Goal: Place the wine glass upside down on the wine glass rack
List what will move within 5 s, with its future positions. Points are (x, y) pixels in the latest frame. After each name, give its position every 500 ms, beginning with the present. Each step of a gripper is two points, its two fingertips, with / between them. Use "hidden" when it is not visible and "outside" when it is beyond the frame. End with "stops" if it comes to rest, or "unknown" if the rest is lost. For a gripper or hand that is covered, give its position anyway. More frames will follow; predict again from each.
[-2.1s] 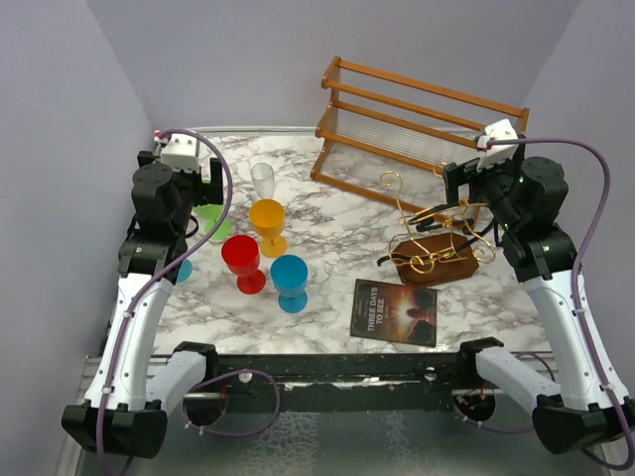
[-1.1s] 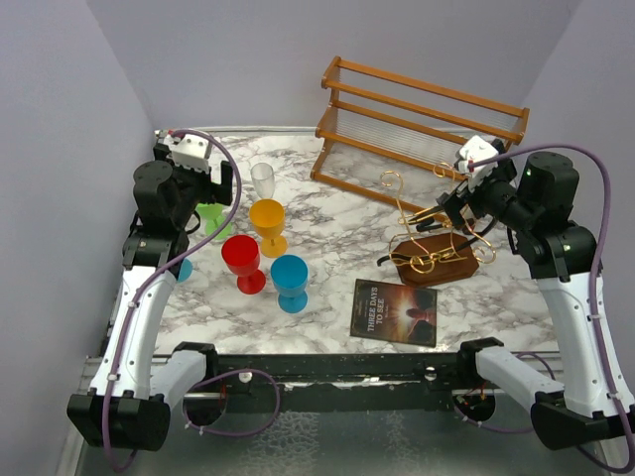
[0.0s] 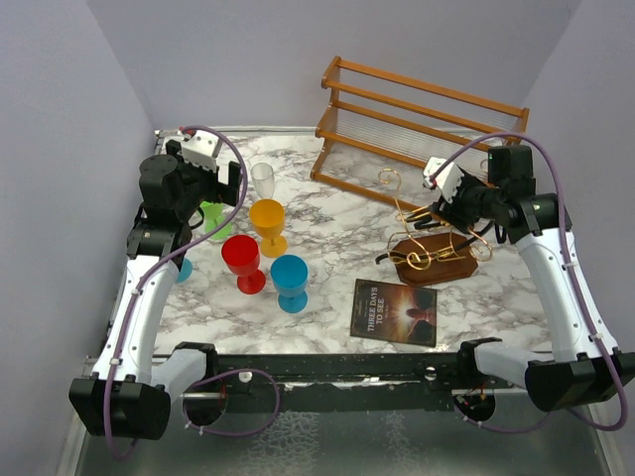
gold wire wine glass rack: (435, 234) (421, 226) (407, 220) stops
clear wine glass: (265, 187) (265, 187) (265, 187) (265, 187) (265, 187) (265, 187) (265, 185) (266, 171) (279, 118) (298, 99) (310, 106)
robot's left gripper: (203, 160)/(242, 174) (203, 158)/(242, 173) (217, 170)/(251, 185) (225, 162)/(256, 174) (236, 156)/(254, 162) (247, 164)/(258, 168) (258, 171)/(260, 172) (251, 151)/(253, 152) (239, 90)/(242, 91) (264, 88)/(266, 89) (270, 93)/(272, 94)
robot's right gripper: (440, 214)/(450, 194) (421, 203)/(429, 183) (393, 197)/(403, 179) (389, 203)/(409, 172) (392, 193)/(415, 160) (393, 194)/(415, 161) (393, 194)/(415, 161) (390, 171)/(415, 138) (361, 141)/(386, 111) (352, 121)/(374, 107) (359, 122)/(366, 120)

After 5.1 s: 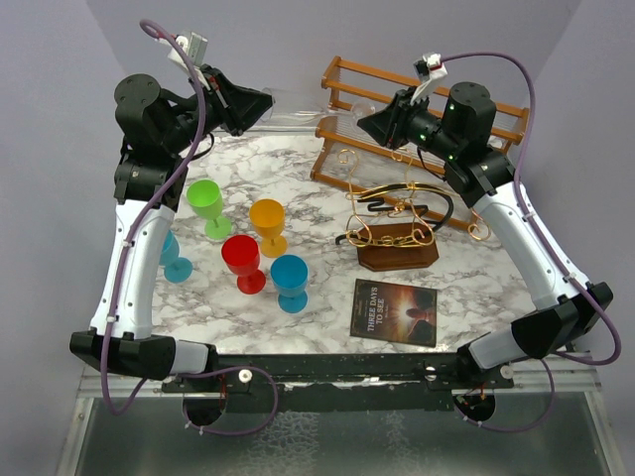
clear wine glass: (313, 108) (333, 109) (387, 105) (429, 110) (444, 132) (441, 147) (438, 159) (435, 169) stops
robot's left gripper: (271, 94)/(273, 95) (262, 96)/(277, 103) (232, 105)/(263, 119) (231, 117)/(263, 130) stops
robot's right gripper: (361, 120)/(364, 119) (387, 114)/(389, 114) (449, 98)/(451, 97) (489, 100)/(492, 99) (487, 111)/(490, 110) (477, 129)/(479, 127) (469, 141)/(470, 139) (465, 148)/(466, 146) (464, 148)/(465, 146) (459, 144)/(460, 142) (452, 149)/(453, 146)

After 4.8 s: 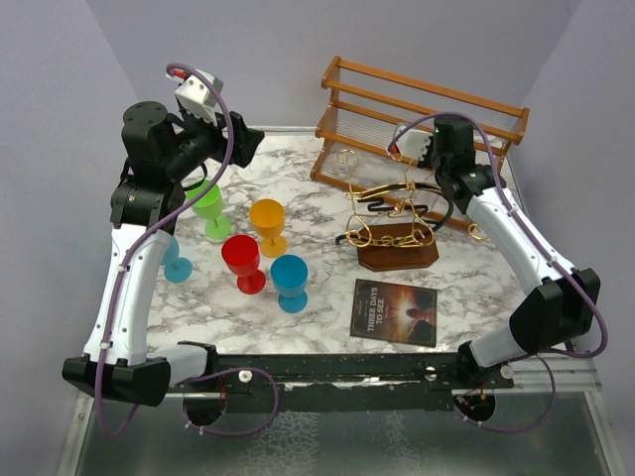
green wine glass: (209, 207) (209, 207) (209, 207) (209, 207) (209, 207) (209, 207) (210, 207) (211, 207) (211, 205) (218, 168) (247, 113)
robot's left gripper: (232, 118)/(263, 132) (232, 118)/(263, 132) (232, 118)/(263, 132) (233, 119)/(263, 134) (226, 137)/(257, 150) (184, 167)/(213, 171) (181, 178)/(203, 182) (188, 188)/(197, 190) (196, 193)/(197, 193) (193, 151)/(194, 151) (224, 96)/(225, 96)
robot's right gripper: (456, 144)/(456, 142) (450, 153)/(451, 150) (444, 158)/(446, 154) (439, 164)/(442, 158) (446, 145)/(454, 136) (448, 139)/(463, 126) (445, 144)/(464, 129) (444, 148)/(463, 133) (439, 150)/(462, 132) (406, 156)/(430, 134) (390, 133)/(419, 108)

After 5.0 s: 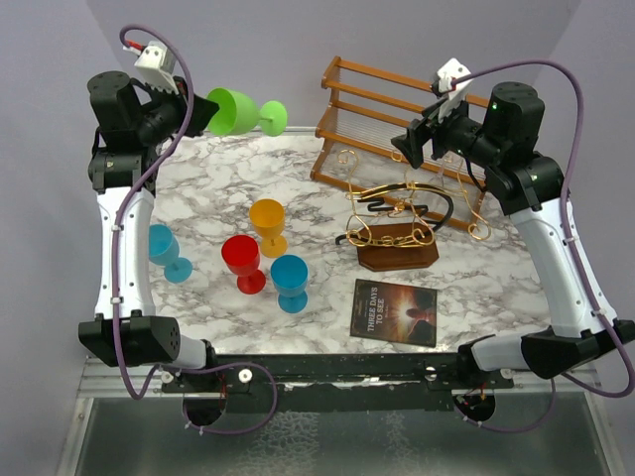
green wine glass: (243, 114) (307, 102) (314, 103) (321, 105) (324, 106) (368, 99) (406, 118) (459, 187) (449, 255) stops
robot's left gripper: (216, 103)/(217, 104) (275, 91)/(275, 91) (281, 92)/(282, 92) (289, 93)/(290, 94) (294, 95)/(295, 95) (284, 110)/(298, 116) (253, 125)/(286, 142) (247, 136)/(281, 155) (243, 137)/(277, 157) (238, 133)/(273, 154) (236, 132)/(270, 152)
robot's right gripper: (393, 138)/(421, 112) (373, 118)/(393, 104) (367, 120)/(380, 112) (365, 114)/(371, 112) (369, 111)/(370, 111) (390, 104)/(391, 103) (463, 103)/(465, 102) (520, 163)/(522, 161) (495, 227)/(497, 225) (484, 224)/(485, 222) (477, 214)/(477, 212)

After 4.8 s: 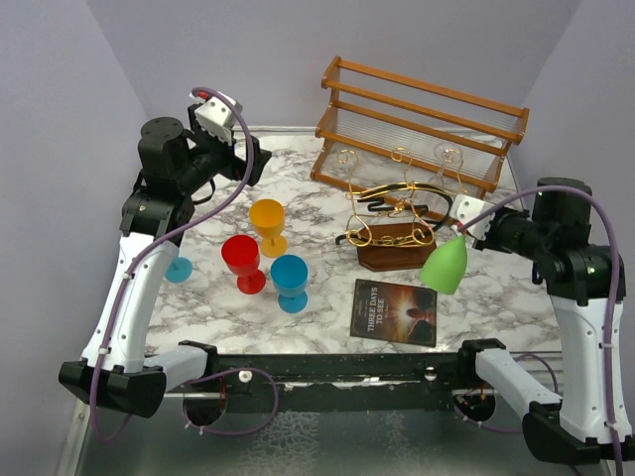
green wine glass: (449, 257) (456, 255) (463, 253) (463, 255) (457, 257) (452, 258) (454, 252) (457, 247) stops
robot's left gripper: (236, 132)/(271, 152) (237, 133)/(271, 152) (237, 133)/(271, 152) (237, 133)/(272, 152) (238, 133)/(272, 153) (238, 133)/(272, 153) (238, 135)/(272, 155) (235, 139)/(269, 160) (182, 170)/(219, 179) (119, 210)/(155, 211) (125, 233)/(148, 236)
robot's right gripper: (479, 220)/(480, 218) (485, 207)/(486, 205) (495, 209)/(496, 207) (495, 220)/(496, 218) (486, 222)/(487, 219) (477, 229)/(479, 225) (472, 238)/(474, 230) (468, 244)/(472, 230) (454, 234)/(471, 197) (436, 209)/(456, 175) (433, 205)/(452, 173)

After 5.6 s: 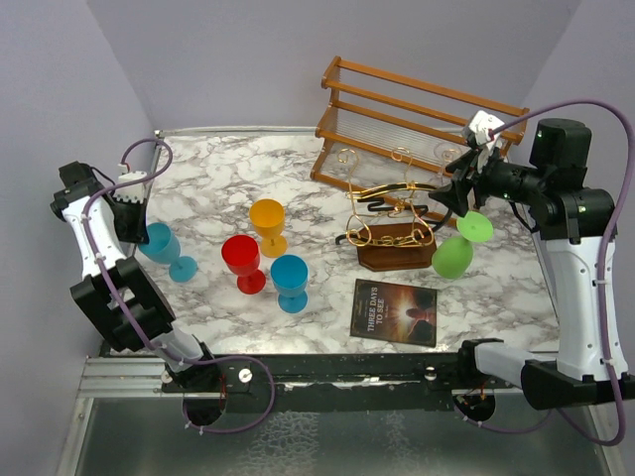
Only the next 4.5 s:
light blue wine glass: (167, 251) (166, 195) (221, 127) (279, 115) (330, 123) (347, 125) (357, 127) (386, 118) (394, 110) (383, 121)
robot's left gripper: (148, 239)/(149, 239) (144, 184)/(144, 184) (197, 111)/(198, 111) (273, 101)/(274, 102) (319, 115)/(319, 115) (319, 114)/(320, 114) (313, 115)/(324, 122) (275, 110)/(308, 131) (257, 104)/(292, 127) (243, 101)/(279, 123)
robot's right gripper: (430, 192)/(445, 168) (430, 163)/(451, 143) (428, 144)/(452, 125) (408, 135)/(428, 118) (381, 132)/(394, 123) (393, 124)/(397, 122) (405, 117)/(406, 117) (433, 104)/(435, 103) (441, 78)/(443, 77) (416, 84)/(418, 83)

